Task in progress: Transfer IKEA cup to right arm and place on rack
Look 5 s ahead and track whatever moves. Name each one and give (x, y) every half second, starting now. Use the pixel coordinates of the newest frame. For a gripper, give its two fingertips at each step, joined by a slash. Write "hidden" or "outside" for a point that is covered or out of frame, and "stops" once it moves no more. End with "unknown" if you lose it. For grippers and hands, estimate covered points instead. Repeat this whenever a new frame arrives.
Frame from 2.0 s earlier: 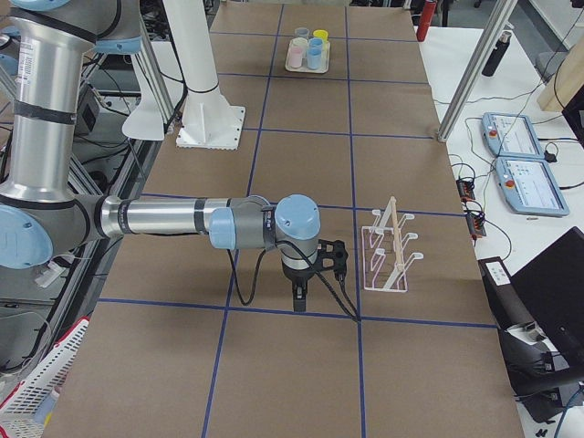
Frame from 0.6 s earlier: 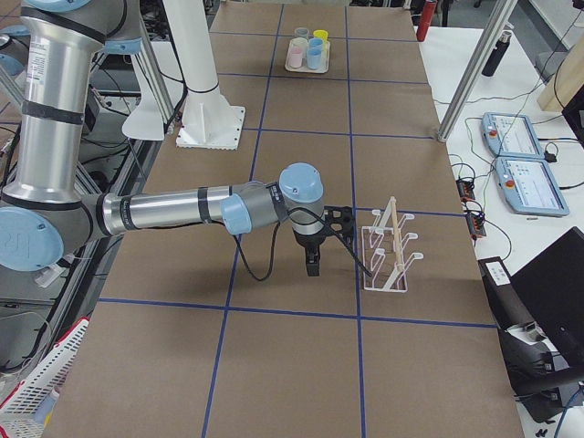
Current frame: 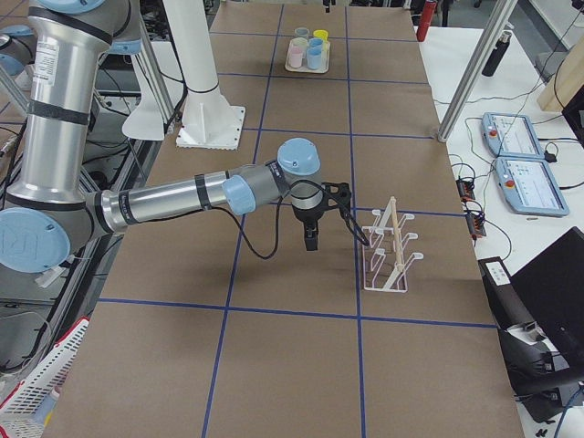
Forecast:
yellow cup: (320, 39) (320, 39) (320, 39) (320, 39) (321, 38) (327, 34) (332, 30) (341, 27) (351, 24) (349, 26) (347, 29)
robot's left gripper: (333, 5)/(327, 13) (326, 17)/(323, 24) (323, 24)/(319, 30) (320, 30)/(319, 32) (320, 32)/(320, 32) (325, 28)/(325, 28) (332, 22)/(332, 22) (341, 21)/(341, 22) (347, 16)/(348, 16) (352, 14)/(352, 14) (347, 24)/(347, 24)
robot's right gripper: (314, 218)/(314, 246) (312, 213)/(312, 240) (311, 212)/(312, 239) (311, 212)/(312, 239) (311, 212)/(312, 239) (314, 208)/(317, 234) (319, 199)/(327, 225) (334, 177)/(349, 199) (349, 138)/(367, 155) (350, 105)/(370, 117) (335, 84)/(356, 89)

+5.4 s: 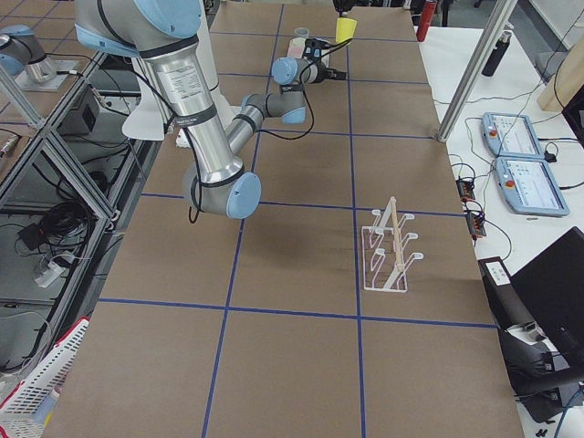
yellow cup: (345, 31) (337, 37) (330, 43) (329, 44) (329, 45) (328, 45) (328, 46) (329, 48) (334, 57) (348, 84) (361, 112)
robot's left gripper: (340, 24)/(340, 24) (331, 28)/(331, 28) (324, 38)/(324, 38) (323, 39)/(324, 39) (323, 40)/(323, 40) (323, 40)/(323, 40) (323, 40)/(323, 40) (321, 35)/(329, 33) (328, 27)/(339, 22) (339, 27)/(346, 23) (342, 26)/(344, 27)
robot's right gripper: (324, 70)/(344, 74) (320, 58)/(339, 62) (320, 55)/(338, 60) (320, 54)/(338, 59) (321, 53)/(339, 57) (321, 53)/(338, 56) (323, 56)/(336, 57) (323, 59)/(336, 61) (328, 65)/(340, 65) (340, 82)/(352, 83) (353, 115)/(368, 116)

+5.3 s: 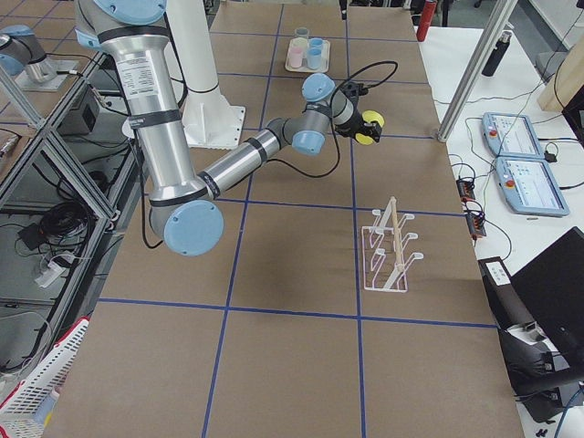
yellow cup: (370, 128) (374, 155) (379, 183) (384, 210) (381, 214) (378, 217) (377, 220) (378, 221) (380, 223) (381, 227) (381, 232)
robot's right gripper: (360, 139)/(377, 139) (367, 181)/(385, 174) (374, 210)/(390, 194) (387, 226)/(399, 208) (387, 226)/(398, 210) (384, 227)/(394, 212) (383, 229)/(393, 215) (385, 230)/(394, 215) stops

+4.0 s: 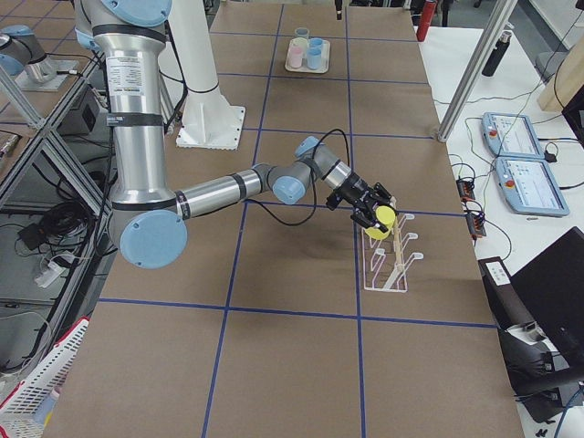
yellow cup: (381, 223) (381, 227) (381, 232) (381, 237) (376, 237) stops
robot's left gripper: (339, 16)/(339, 20) (339, 17)/(339, 20) (339, 17)/(339, 20) (339, 17)/(339, 20) (339, 17)/(339, 20) (340, 16)/(339, 20) (339, 16)/(336, 21) (330, 17)/(326, 24) (320, 25)/(316, 32) (318, 33)/(314, 40) (316, 38)/(315, 41)
robot's right gripper: (387, 231)/(396, 216) (387, 232)/(397, 217) (387, 232)/(397, 218) (384, 232)/(397, 212) (384, 227)/(397, 206) (374, 217)/(393, 195) (356, 207)/(382, 196) (344, 178)/(367, 184) (335, 163)/(354, 176) stops

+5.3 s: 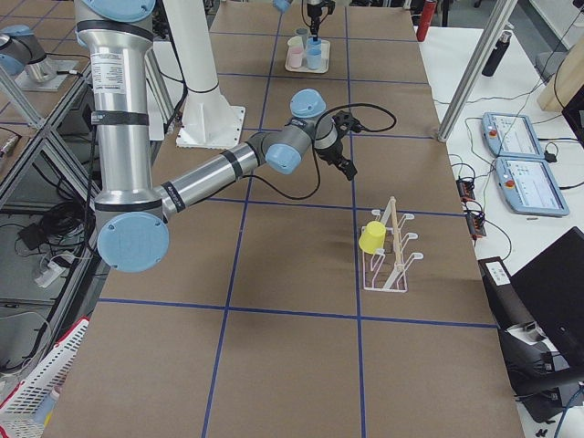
light blue cup: (314, 47) (324, 39) (334, 31) (342, 22) (345, 16) (344, 14) (341, 17) (342, 25) (338, 28) (334, 31) (330, 34)
robot's left gripper: (315, 40)/(315, 40) (322, 33)/(322, 33) (336, 18)/(336, 18) (341, 14)/(341, 14) (341, 7)/(341, 7) (338, 8)/(338, 8) (334, 13)/(335, 13) (335, 20)/(336, 20) (331, 25)/(331, 25) (327, 27)/(327, 27) (324, 30)/(324, 30)
robot's right gripper: (332, 164)/(351, 177) (332, 159)/(351, 172) (337, 144)/(357, 156) (343, 113)/(365, 122) (337, 97)/(359, 104) (326, 78)/(349, 82) (319, 59)/(340, 63) (314, 51)/(335, 54) stops

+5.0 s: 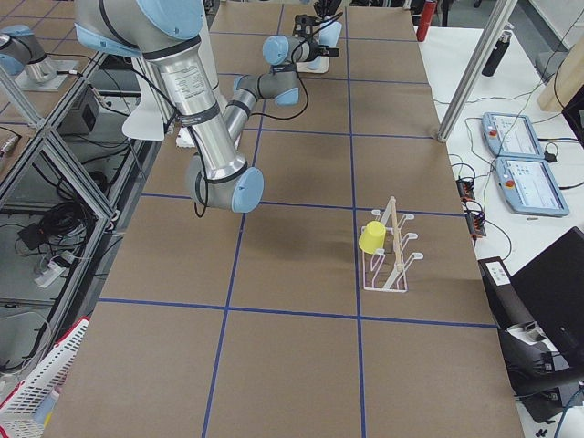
light blue cup: (330, 34) (330, 34) (329, 34) (328, 34) (328, 34) (328, 34) (328, 34) (328, 35) (328, 37) (329, 39) (337, 50)
robot's left gripper: (324, 30)/(324, 30) (322, 31)/(322, 31) (322, 31)/(322, 31) (322, 31)/(322, 31) (320, 32)/(321, 32) (320, 33)/(320, 33) (320, 33)/(320, 33) (321, 33)/(321, 33) (318, 33)/(324, 31) (318, 26)/(332, 20) (325, 23)/(336, 17)
robot's right gripper: (317, 48)/(337, 51) (317, 47)/(337, 50) (317, 48)/(337, 48) (317, 48)/(337, 48) (321, 48)/(337, 48) (322, 49)/(337, 48) (322, 49)/(337, 49) (322, 50)/(337, 49) (324, 51)/(337, 51) (324, 55)/(338, 55) (330, 66)/(343, 67)

